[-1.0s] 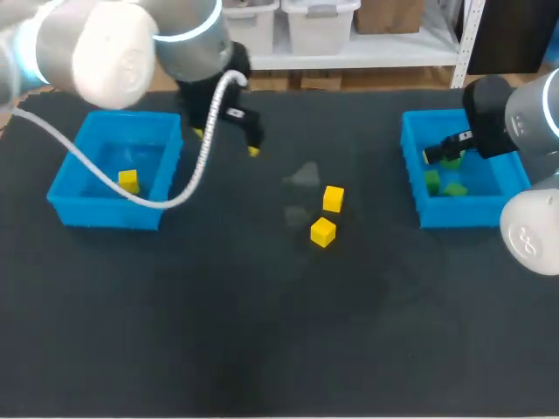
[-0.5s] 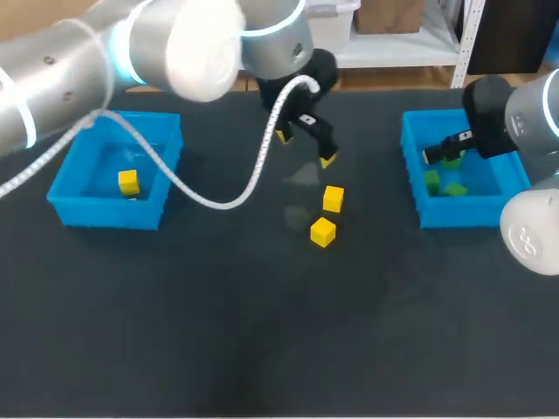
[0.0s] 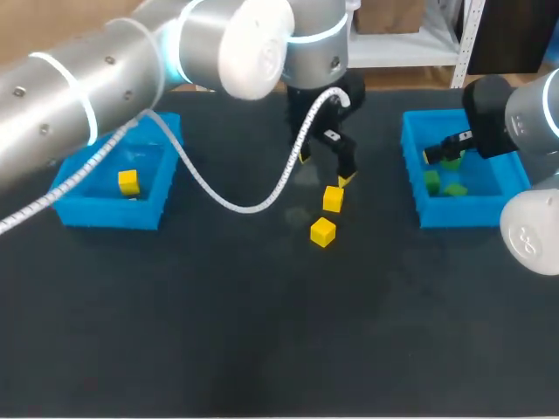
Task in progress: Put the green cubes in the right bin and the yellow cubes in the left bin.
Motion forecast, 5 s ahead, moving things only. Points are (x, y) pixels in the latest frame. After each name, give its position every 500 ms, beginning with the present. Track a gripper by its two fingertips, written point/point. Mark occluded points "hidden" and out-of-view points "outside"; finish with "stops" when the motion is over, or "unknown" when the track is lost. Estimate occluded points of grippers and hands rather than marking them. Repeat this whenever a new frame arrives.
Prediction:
yellow cube: (333, 199) (333, 199) (317, 179) (301, 159) (270, 137) (180, 119) (116, 147) (103, 167) (100, 163) stops
robot's left gripper: (306, 162)/(341, 185) (314, 178)/(349, 199) (312, 190)/(347, 212) (320, 195)/(336, 205) (260, 136)/(278, 144) (166, 121)/(187, 126) (100, 152)/(123, 154) (118, 130)/(168, 138) (229, 129)/(271, 149) (275, 163)/(309, 185) (299, 193)/(330, 215)

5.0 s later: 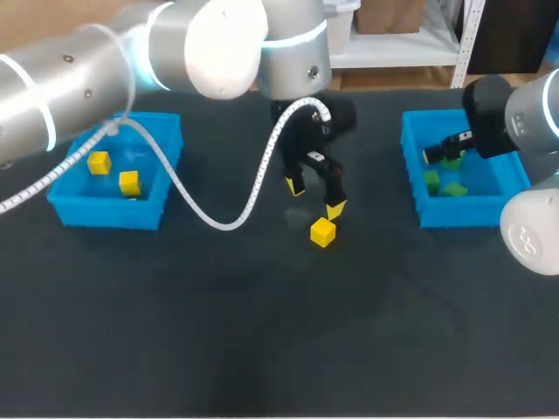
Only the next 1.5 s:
yellow cube: (323, 232) (323, 232) (317, 225) (312, 219)
robot's left gripper: (299, 193)/(330, 215) (305, 214)/(336, 234) (305, 225)/(334, 247) (301, 207)/(315, 216)

